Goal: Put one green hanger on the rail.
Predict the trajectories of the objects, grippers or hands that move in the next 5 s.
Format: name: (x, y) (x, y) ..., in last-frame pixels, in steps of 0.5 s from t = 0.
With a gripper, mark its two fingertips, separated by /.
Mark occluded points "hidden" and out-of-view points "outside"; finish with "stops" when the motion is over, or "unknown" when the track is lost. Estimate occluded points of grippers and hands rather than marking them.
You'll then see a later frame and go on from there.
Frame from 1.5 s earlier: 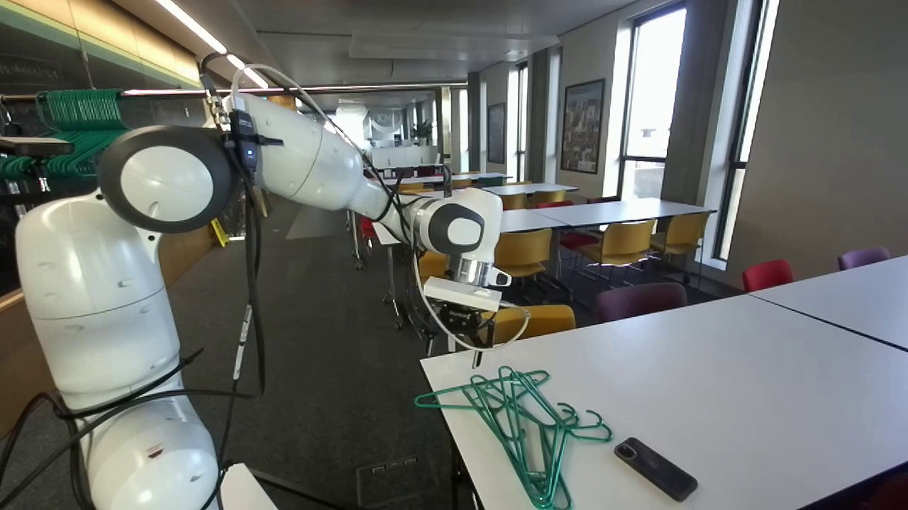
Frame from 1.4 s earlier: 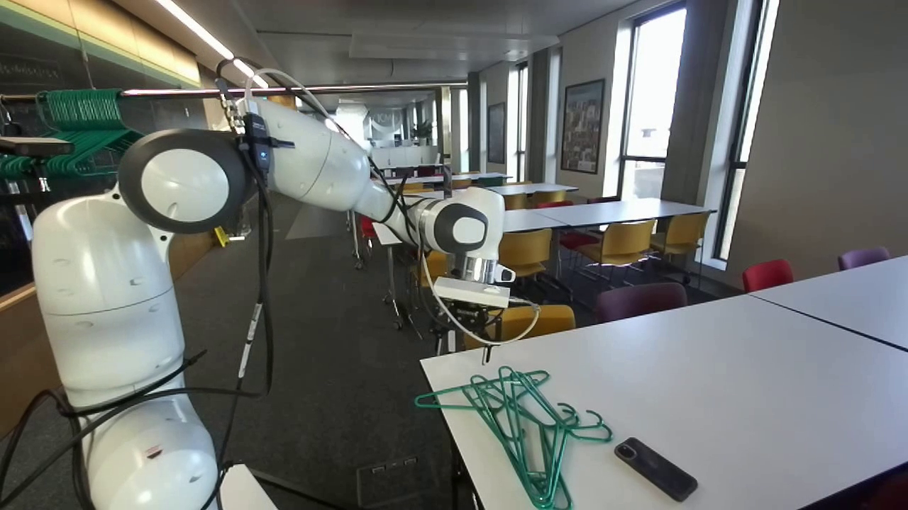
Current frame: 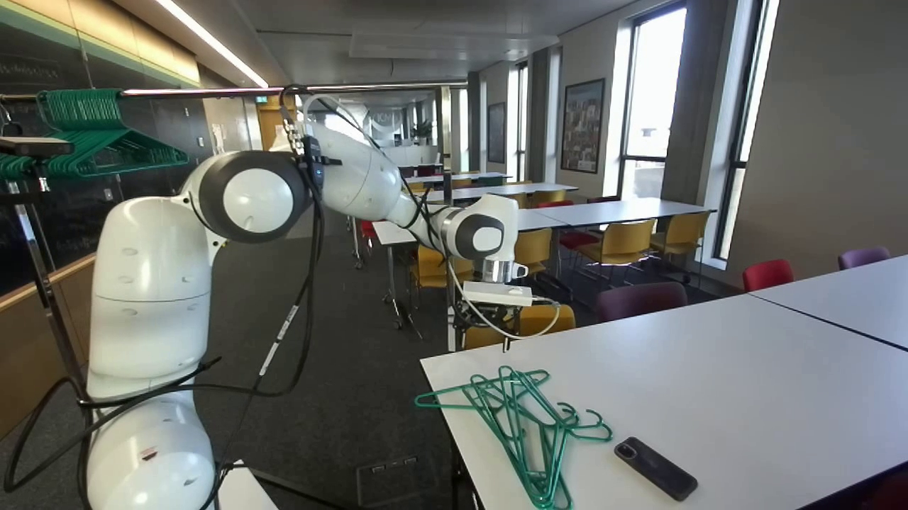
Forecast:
gripper: (505, 352)/(467, 348) (510, 357)/(474, 354) (511, 357)/(474, 355) (511, 370)/(475, 369) (510, 387)/(475, 385) (511, 395)/(476, 392) (518, 389)/(484, 388) (517, 389)/(483, 388) (516, 391)/(482, 391) (518, 395)/(485, 395) (518, 400)/(490, 401)

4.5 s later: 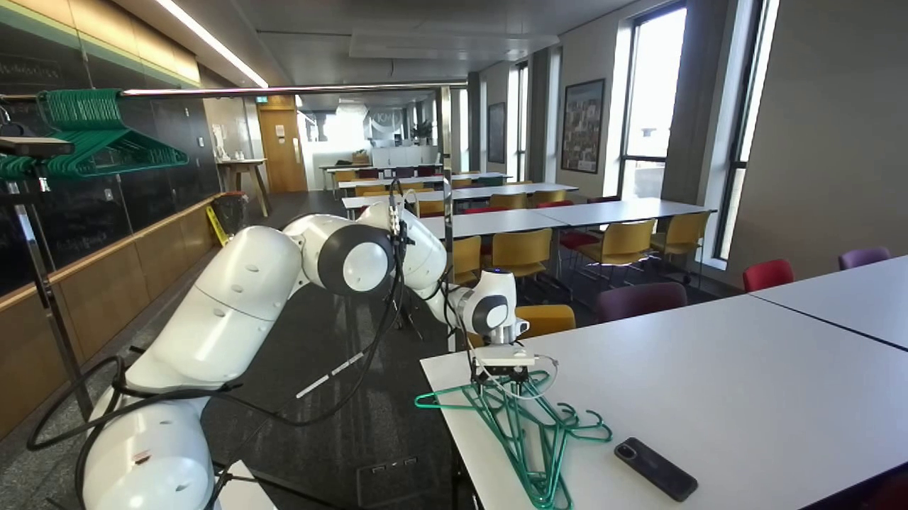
gripper: (517, 394)/(485, 395) (518, 400)/(489, 400) (522, 398)/(490, 398) (519, 396)/(487, 397) (515, 393)/(484, 395) (508, 397)/(488, 398) (509, 397)/(488, 399) (505, 399)/(495, 400) (505, 400)/(502, 400) (509, 400)/(505, 400) (524, 387)/(520, 388)

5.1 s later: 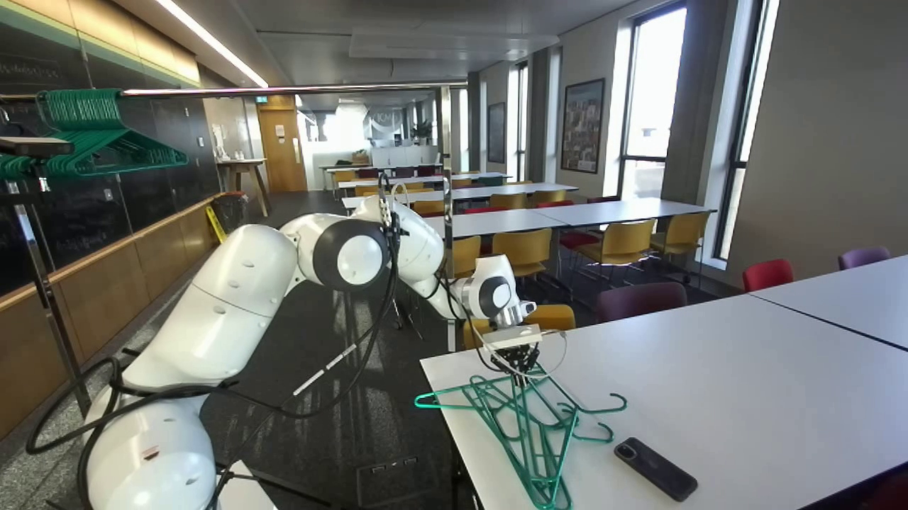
green plastic hanger: (549, 417) (548, 374) (538, 324) (520, 283) (491, 254) (458, 235) (441, 227) (442, 225) (437, 200) (413, 136) (398, 114)
gripper: (526, 385)/(522, 386) (524, 355)/(521, 356) (513, 307)/(510, 309) (492, 276)/(489, 278) (464, 257)/(461, 260) (437, 247)/(435, 250) (423, 243)/(421, 246) (423, 244)/(422, 247) (418, 223)/(417, 226) (398, 167)/(398, 170) (390, 151)/(390, 154)

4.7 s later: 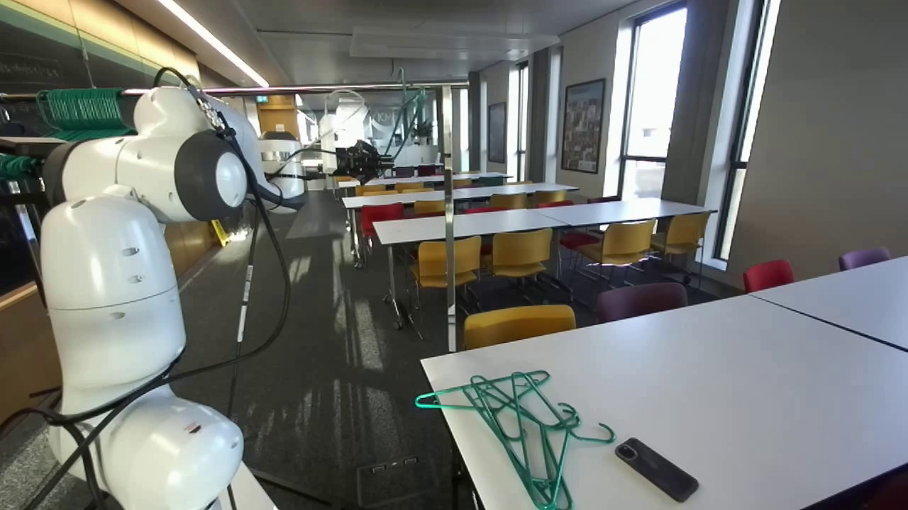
green plastic hanger: (406, 119) (394, 112) (386, 106) (381, 114) (380, 122) (374, 130) (370, 132) stops
gripper: (394, 160)/(395, 163) (387, 149)/(388, 152) (384, 149)/(384, 151) (382, 156)/(382, 158) (384, 161)/(384, 163) (379, 165)/(382, 176) (353, 148)/(362, 173) (335, 142)/(345, 169) (345, 187)/(343, 214) (359, 229)/(346, 252) (376, 273)/(356, 292)

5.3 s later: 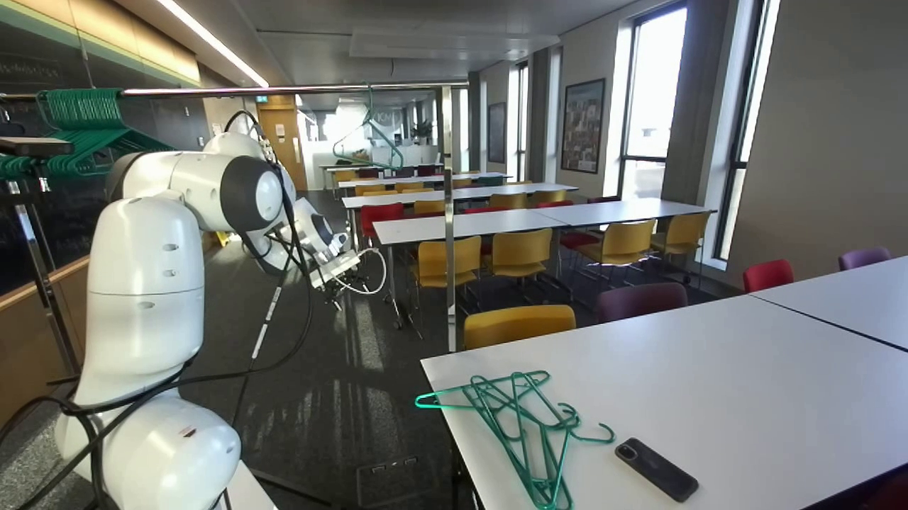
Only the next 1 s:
gripper: (369, 292)/(344, 307) (344, 313)/(312, 319) (340, 314)/(307, 317)

